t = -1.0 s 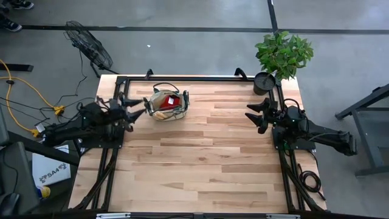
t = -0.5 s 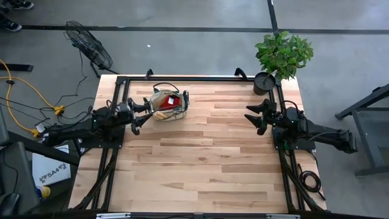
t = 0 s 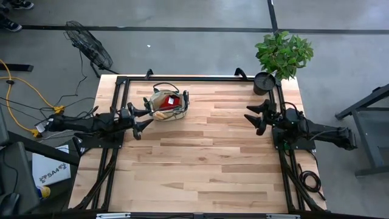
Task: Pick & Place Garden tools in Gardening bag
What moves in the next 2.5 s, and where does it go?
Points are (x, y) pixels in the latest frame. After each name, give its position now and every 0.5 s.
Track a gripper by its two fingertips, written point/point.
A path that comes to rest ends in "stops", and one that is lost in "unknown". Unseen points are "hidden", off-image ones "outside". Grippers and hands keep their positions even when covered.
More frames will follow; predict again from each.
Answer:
robot's left gripper: (151, 112)/(153, 120) (152, 115)/(154, 123) (153, 118)/(154, 126) (152, 121)/(153, 129) stops

